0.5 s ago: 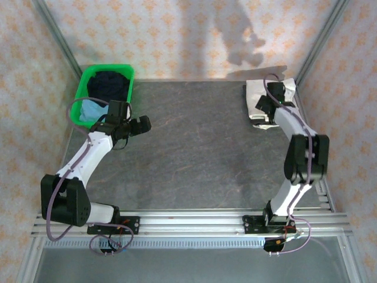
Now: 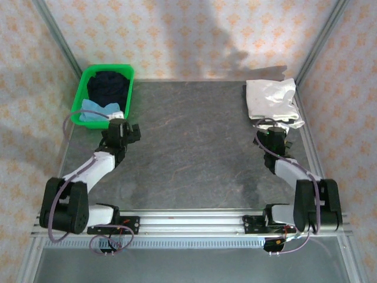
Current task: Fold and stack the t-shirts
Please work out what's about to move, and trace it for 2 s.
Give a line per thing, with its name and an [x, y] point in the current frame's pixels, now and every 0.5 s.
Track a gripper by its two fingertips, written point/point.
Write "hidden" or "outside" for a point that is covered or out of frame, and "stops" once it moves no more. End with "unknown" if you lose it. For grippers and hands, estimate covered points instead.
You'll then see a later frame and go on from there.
robot's left gripper: [112, 130]/[133, 127] [114, 130]/[135, 129] [112, 129]/[132, 127] [111, 138]/[131, 136] [115, 134]/[135, 133]
robot's right gripper: [263, 134]/[282, 142] [255, 133]/[275, 138] stops

